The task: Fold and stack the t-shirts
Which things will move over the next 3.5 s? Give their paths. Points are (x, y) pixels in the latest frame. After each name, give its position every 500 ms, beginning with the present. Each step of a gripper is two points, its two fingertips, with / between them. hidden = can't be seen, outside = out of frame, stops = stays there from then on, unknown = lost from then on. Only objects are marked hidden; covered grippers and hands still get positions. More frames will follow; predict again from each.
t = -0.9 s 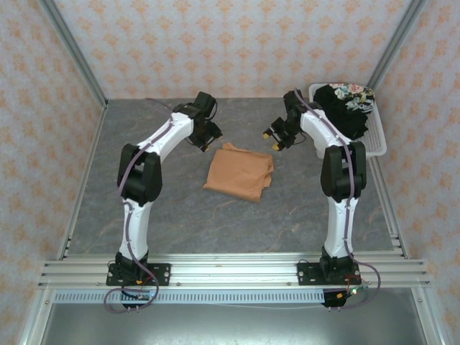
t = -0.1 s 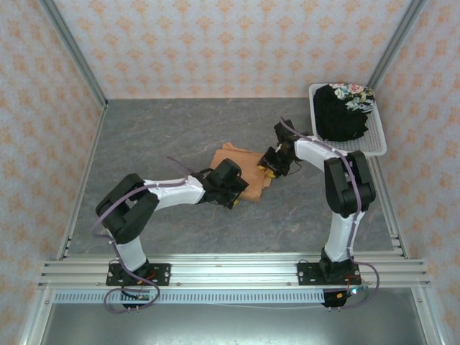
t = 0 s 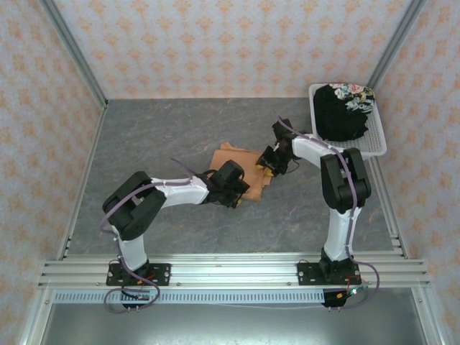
folded tan t-shirt: (239, 171) (195, 146) (155, 124) (133, 118) stops
robot's left gripper: (240, 198)/(246, 190) (225, 174)/(225, 173) (163, 136)/(163, 135) (144, 135)/(144, 134) (133, 142)/(146, 122) (124, 137)/(137, 113) (102, 187)/(126, 169) (123, 186)/(148, 177)
robot's right gripper: (259, 167)/(266, 172) (260, 147)/(269, 154) (274, 152)/(283, 160) (274, 157)/(284, 165) (268, 141)/(285, 155) (274, 124)/(289, 141) (320, 149)/(342, 164) (324, 176)/(349, 186)

